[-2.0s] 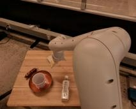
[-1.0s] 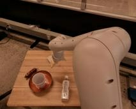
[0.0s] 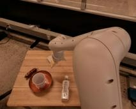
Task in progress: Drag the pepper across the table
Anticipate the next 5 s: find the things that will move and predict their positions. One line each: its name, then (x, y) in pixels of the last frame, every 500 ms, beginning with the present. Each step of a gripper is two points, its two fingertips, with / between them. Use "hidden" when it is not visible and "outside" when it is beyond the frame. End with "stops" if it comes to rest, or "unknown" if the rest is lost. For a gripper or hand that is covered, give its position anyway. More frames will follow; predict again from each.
robot's right gripper: (52, 68)/(64, 62) (50, 68)/(62, 61) (41, 66)/(52, 58) (32, 69)/(44, 60) (28, 70)/(40, 63) (28, 72)/(40, 66) (28, 74)/(40, 67) (28, 74)/(40, 67) (27, 73)/(39, 65) (25, 72)/(37, 65) (24, 73)/(36, 65)

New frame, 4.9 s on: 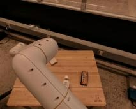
robot's right gripper: (24, 73)/(36, 65) (27, 73)/(34, 68) (29, 71)/(32, 69) (30, 70)/(33, 68) (31, 66)/(34, 65) (36, 63)/(38, 62) (39, 63)/(42, 61) (41, 63)/(44, 62) (42, 63)/(45, 61) (43, 63)/(46, 61) (49, 63)/(51, 62)

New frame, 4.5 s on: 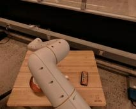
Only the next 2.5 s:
robot's right gripper: (43, 63)/(46, 61) (49, 63)/(51, 62) (55, 64)/(58, 63) (54, 64)/(60, 62) (52, 63)/(63, 61) (52, 63)/(63, 61)

